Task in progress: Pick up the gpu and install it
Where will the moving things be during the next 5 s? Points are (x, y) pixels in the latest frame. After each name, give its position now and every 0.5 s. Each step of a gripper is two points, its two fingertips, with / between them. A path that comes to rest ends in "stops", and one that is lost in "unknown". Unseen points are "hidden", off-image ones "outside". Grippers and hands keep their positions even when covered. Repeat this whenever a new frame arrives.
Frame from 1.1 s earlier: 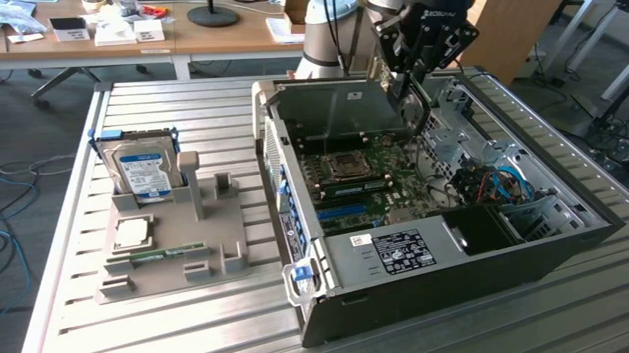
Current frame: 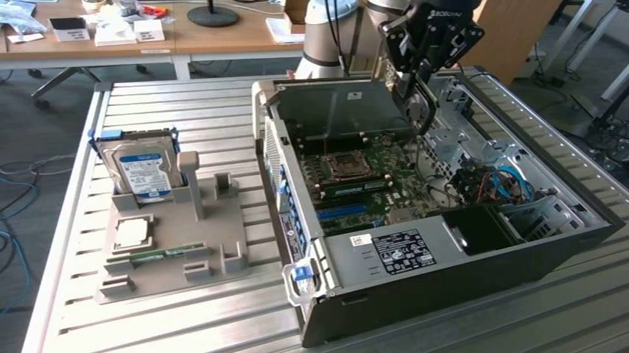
graphics card with black fan: (410, 95) (419, 94) (428, 93) (437, 92) (445, 91) (451, 90) (457, 90) stops
gripper: (415, 92)/(404, 93) (424, 91)/(413, 92) (434, 90)/(423, 91) (443, 89)/(432, 90) (451, 89)/(441, 89) (458, 88)/(448, 89) (463, 88)/(453, 88) stops

